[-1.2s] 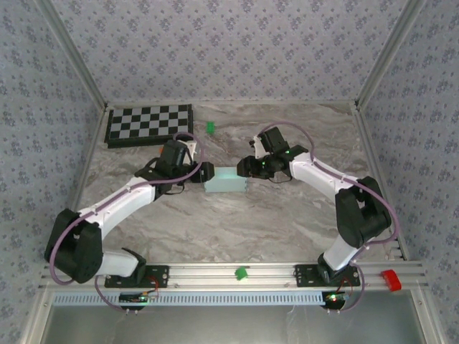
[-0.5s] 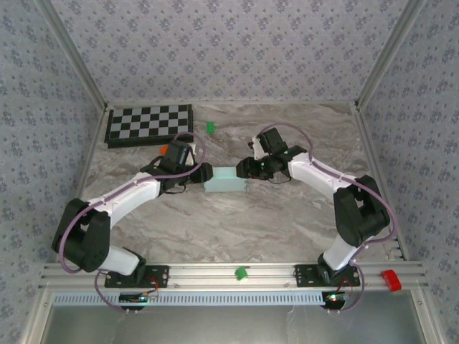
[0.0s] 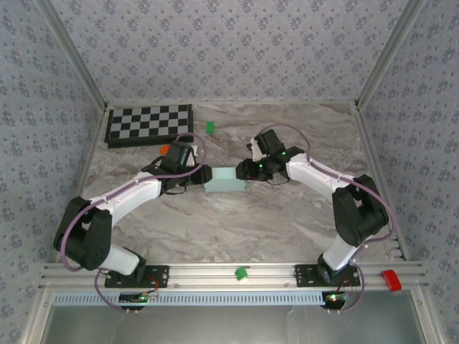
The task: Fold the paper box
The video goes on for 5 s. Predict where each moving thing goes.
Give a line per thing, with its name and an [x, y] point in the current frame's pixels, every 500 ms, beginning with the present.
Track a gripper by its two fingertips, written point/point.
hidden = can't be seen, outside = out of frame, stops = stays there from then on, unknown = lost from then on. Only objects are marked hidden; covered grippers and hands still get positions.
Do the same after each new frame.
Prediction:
light blue paper box: [225, 179] [225, 179] [225, 179] [225, 178] [225, 178] [224, 178] [224, 176] [223, 174] [224, 171] [225, 167] [228, 167]
robot's left gripper: [200, 175]/[209, 174] [201, 175]/[209, 174] [199, 175]/[209, 174] [193, 161]/[214, 166] [212, 161]/[224, 180] [223, 164]/[227, 183] [224, 169]/[227, 182] [223, 169]/[225, 178] [221, 160]/[224, 170] [224, 159]/[226, 169] [228, 160]/[230, 170]
robot's right gripper: [239, 176]/[249, 176] [239, 175]/[249, 176] [240, 172]/[251, 172] [250, 161]/[263, 161] [272, 173]/[285, 174] [273, 175]/[286, 177] [274, 176]/[286, 177] [274, 176]/[286, 177] [275, 175]/[288, 177] [277, 177]/[290, 179] [278, 178]/[291, 181]

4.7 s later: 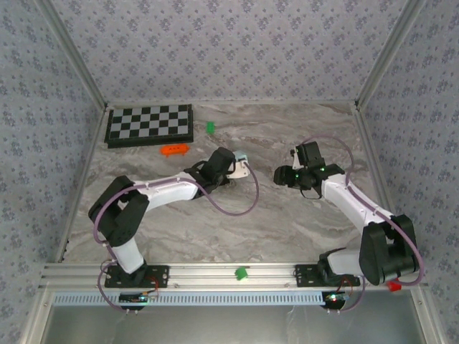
light blue paper box: [226, 166] [229, 168] [230, 171] stops
robot's left gripper: [225, 158]/[228, 168] [229, 162]/[231, 172] [230, 164]/[233, 176] [229, 164]/[234, 183] [229, 156]/[239, 179] [182, 142]/[206, 155] [123, 164]/[151, 159] [117, 177]/[143, 171] [129, 165]/[154, 164] stops
robot's right gripper: [278, 178]/[291, 180] [279, 179]/[291, 182] [279, 179]/[292, 182] [279, 179]/[292, 182] [279, 180]/[291, 183] [285, 178]/[297, 182] [312, 169]/[325, 174] [321, 168]/[335, 172] [315, 160]/[330, 161] [312, 163]/[327, 164] [306, 162]/[331, 164]

